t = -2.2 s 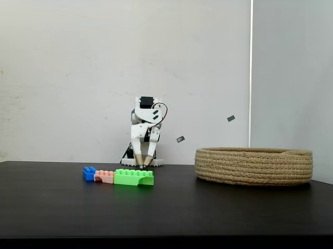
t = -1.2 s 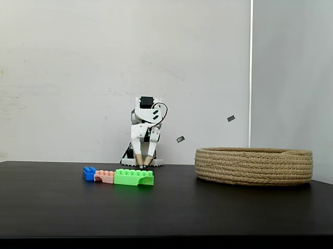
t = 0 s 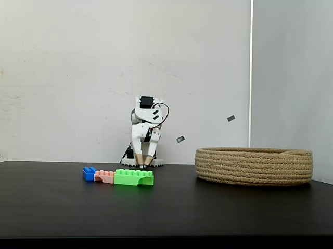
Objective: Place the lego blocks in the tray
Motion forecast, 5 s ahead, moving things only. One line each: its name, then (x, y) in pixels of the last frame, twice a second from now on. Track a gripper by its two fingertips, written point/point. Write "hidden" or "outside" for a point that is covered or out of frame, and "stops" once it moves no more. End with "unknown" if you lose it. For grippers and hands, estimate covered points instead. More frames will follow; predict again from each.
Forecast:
gripper: (142, 170)/(142, 170) (139, 159)/(157, 157) (135, 148)/(152, 142) (118, 157)/(130, 151) (92, 149)/(96, 142) (88, 161)/(109, 161) (73, 153)/(101, 158) (77, 166)/(107, 172) (83, 175)/(113, 180) (78, 179)/(105, 183) (78, 186)/(87, 187)

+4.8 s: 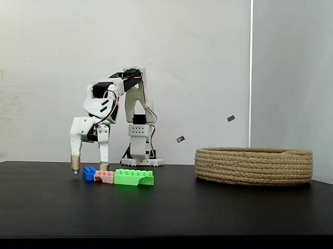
gripper: (77, 182)/(100, 186) (85, 178)/(94, 179) (158, 102)/(167, 102) (218, 129)/(230, 127) (186, 124)/(219, 126) (119, 136)/(153, 145) (102, 145)/(133, 144) (103, 148)/(117, 133) (99, 166)/(99, 152) (106, 174)/(105, 164) (100, 173)/(98, 161)

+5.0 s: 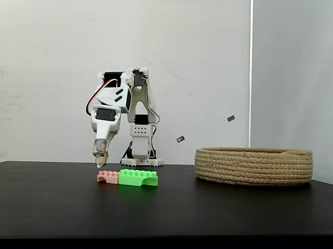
pink lego block: (109, 177) (109, 177) (109, 177) (109, 177) (110, 177) (114, 177) (117, 177) (118, 177) stops
green lego block: (138, 178) (138, 178) (138, 178) (138, 178) (140, 178) (143, 178) (145, 178) (147, 178) (158, 178) (162, 178) (162, 178)
gripper: (100, 173)/(98, 161) (99, 177)/(98, 166) (98, 186)/(98, 176) (103, 188)/(103, 181) (103, 190)/(103, 182) (105, 194)/(105, 189) (107, 193)/(107, 193) (108, 190)/(112, 183) (114, 181)/(143, 177) (117, 166)/(150, 166) (98, 147)/(132, 150)

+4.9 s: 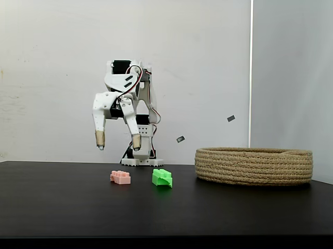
pink lego block: (120, 177) (120, 177) (120, 177) (116, 177) (111, 177) (162, 126) (230, 143) hidden hidden hidden hidden
gripper: (103, 150)/(137, 152) (104, 162)/(139, 166) (109, 173)/(142, 176) (101, 181)/(134, 185) (104, 185)/(113, 186) (154, 128)/(164, 127) (219, 138)/(237, 135) (177, 124)/(221, 123) (133, 150)/(177, 152) (135, 163)/(176, 163) (138, 179)/(174, 179)

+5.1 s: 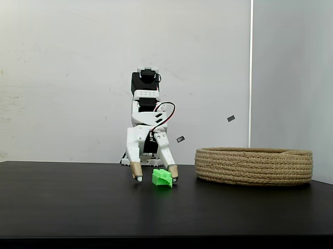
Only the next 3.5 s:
green lego block: (162, 178) (149, 178) (190, 133) hidden hidden hidden hidden hidden
gripper: (138, 181)/(171, 181) (138, 181)/(148, 181) (180, 134)/(189, 133) (213, 143)/(229, 141) (178, 124)/(200, 121) (147, 150)/(147, 150) (148, 163)/(148, 163) (147, 170)/(147, 170)

